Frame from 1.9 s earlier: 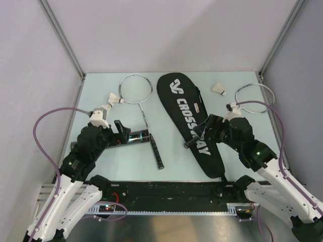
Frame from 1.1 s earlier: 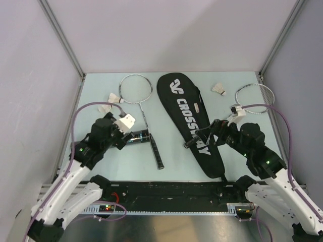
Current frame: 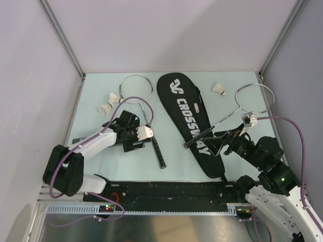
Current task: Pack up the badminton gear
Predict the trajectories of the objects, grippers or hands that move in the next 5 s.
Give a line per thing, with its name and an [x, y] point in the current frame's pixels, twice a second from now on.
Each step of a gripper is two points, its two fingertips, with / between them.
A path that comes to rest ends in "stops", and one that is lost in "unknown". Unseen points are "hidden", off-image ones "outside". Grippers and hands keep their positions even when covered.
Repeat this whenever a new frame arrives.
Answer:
black shuttlecock tube: [112, 140] [112, 141] [116, 140] [126, 150] [130, 153] [131, 153] [132, 152] [133, 150] [132, 153] stops
clear round tube lid: hidden [151, 138] [150, 124] [155, 126] [160, 131] [163, 133] [166, 134] [169, 134] [165, 134] stops
robot's left gripper: [129, 132]/[132, 147] [130, 135]/[133, 146] [129, 127]/[136, 139] [136, 135]/[144, 145] [140, 139]/[147, 150] [142, 140]/[148, 151] [143, 137]/[149, 149] [145, 136]/[150, 148] [143, 140]/[148, 151] [144, 141]/[149, 152] [144, 142]/[149, 154]
robot's right gripper: [202, 138]/[214, 133] [203, 139]/[215, 133] [197, 140]/[208, 136] [175, 137]/[179, 135] [160, 129]/[165, 126] [158, 134]/[160, 133] [163, 132]/[163, 132] [173, 129]/[173, 129] [176, 128]/[178, 127] [166, 135]/[169, 133] [163, 138]/[163, 138]

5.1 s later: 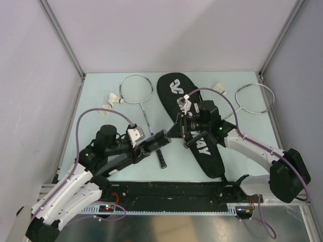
black shuttlecock tube: [134, 155] [136, 150] [137, 150] [136, 150] [135, 151] [128, 146] [118, 137] [117, 139] [128, 147] stops
clear round tube lid: [167, 136] [171, 133] [172, 132] [173, 133] [179, 131] [179, 132] [175, 135] [174, 142] stops
robot's left gripper: [143, 139]/[150, 153] [144, 138]/[151, 153] [146, 142]/[150, 154] [145, 143]/[149, 155] [146, 139]/[150, 151] [141, 140]/[146, 152] [120, 126]/[131, 134] [118, 128]/[130, 136] [134, 134]/[142, 145] [135, 136]/[143, 147] [136, 136]/[144, 147]
robot's right gripper: [165, 136]/[165, 136] [169, 132]/[169, 132] [169, 133]/[170, 133] [172, 137]/[172, 137] [181, 131]/[181, 131] [185, 128]/[185, 128] [175, 134]/[175, 134] [171, 139]/[174, 139] [192, 120]/[197, 123] [231, 116]/[240, 120] [241, 133]/[251, 132]

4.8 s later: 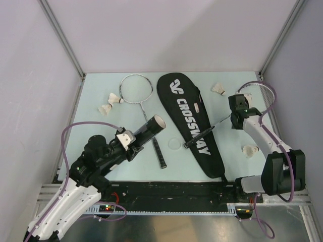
black shuttlecock tube: [130, 148] [132, 147] [131, 147] [132, 148] [133, 148] [133, 148] [133, 148] [133, 149] [134, 146] [135, 142] [135, 141]
white feather shuttlecock: [250, 151] [250, 151] [250, 151] [250, 151] [250, 151] [250, 150] [248, 146] [233, 125] [213, 112] [197, 121] [182, 129]
robot's left gripper: [136, 136]/[143, 147] [137, 135]/[145, 146] [136, 135]/[144, 146] [137, 135]/[145, 146] [138, 136]/[146, 147] [138, 137]/[146, 148] [138, 136]/[145, 147] [139, 137]/[146, 148] [144, 136]/[149, 149] [148, 131]/[152, 145] [150, 131]/[153, 145]
robot's right gripper: [241, 127]/[251, 127] [235, 138]/[247, 134] [235, 139]/[245, 134] [240, 147]/[248, 140] [244, 146]/[251, 140] [249, 146]/[253, 142] [252, 142]/[252, 142] [240, 118]/[240, 118] [217, 105]/[217, 105] [204, 119]/[204, 119] [187, 126]/[187, 126]

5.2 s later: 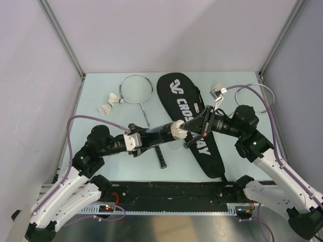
white feather shuttlecock: [177, 130] [174, 131] [173, 132] [172, 134] hidden [164, 122] [162, 122] [162, 123] [162, 123] [162, 122] [164, 124]
robot's left gripper: [150, 131]/[154, 146] [149, 132]/[153, 146] [148, 132]/[152, 146] [149, 134]/[153, 148] [145, 130]/[150, 143] [138, 129]/[145, 142] [138, 131]/[145, 144] stops
robot's right gripper: [181, 126]/[181, 126] [173, 127]/[175, 126] [178, 129]/[186, 126] [170, 133]/[176, 130] [177, 125]/[186, 122] [213, 91]/[225, 97] [215, 74]/[225, 81] [217, 81]/[226, 87] [220, 86]/[222, 87] [225, 86]/[225, 86] [219, 89]/[219, 89]

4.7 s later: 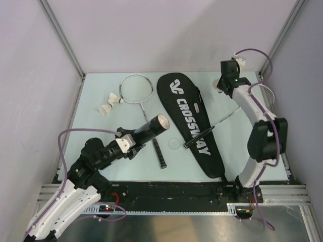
black shuttlecock tube: [128, 141] [130, 142] [131, 143] [129, 142] [129, 143] [130, 143] [132, 143] [133, 141] [136, 136] [141, 126] [143, 115]
white feather shuttlecock: [162, 122] [166, 127] [169, 131] hidden hidden hidden hidden hidden hidden hidden hidden
white feather shuttlecock: [218, 85] [208, 95] [196, 107] [181, 121] [171, 126] [169, 129] [170, 131] hidden [168, 118] [156, 98] [142, 83]
robot's left gripper: [138, 131]/[146, 144] [141, 133]/[147, 147] [143, 131]/[149, 145] [143, 129]/[149, 143] [143, 130]/[149, 144] [144, 131]/[150, 145] [146, 132]/[151, 146] [146, 132]/[151, 146] [144, 127]/[150, 140] [144, 109]/[152, 121] [148, 104]/[153, 118]
robot's right gripper: [225, 86]/[225, 86] [214, 94]/[214, 94] [208, 106]/[208, 106] [189, 119]/[189, 119] [176, 123]/[177, 122] [172, 127]/[176, 124] [166, 131]/[170, 129] [163, 131]/[170, 129] [179, 120]/[191, 115] [173, 134]/[179, 121] [148, 142]/[149, 127]

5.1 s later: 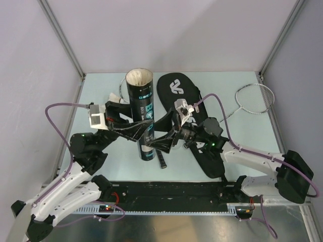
black shuttlecock tube: [143, 114] [139, 119] [141, 128] [147, 130] [150, 131] [157, 124] [166, 117] [181, 117] [190, 118] stops
white feather shuttlecock: [140, 81] [134, 88] [128, 99] [137, 99] [146, 99] hidden hidden hidden hidden hidden hidden
robot's left gripper: [148, 105]/[152, 119] [145, 111]/[149, 127] [144, 114]/[149, 132] [150, 117]/[155, 132] [153, 118]/[157, 132] [151, 114]/[156, 128] [139, 111]/[150, 129] [122, 104]/[140, 110] [89, 112]/[102, 104] [102, 114]/[108, 108] [103, 103]/[105, 101]
robot's right gripper: [146, 143]/[147, 127] [143, 145]/[142, 134] [150, 152]/[149, 140] [155, 154]/[155, 138] [149, 151]/[148, 135] [149, 147]/[146, 136] [170, 131]/[172, 121] [181, 128]/[186, 119] [189, 130]/[197, 123] stops

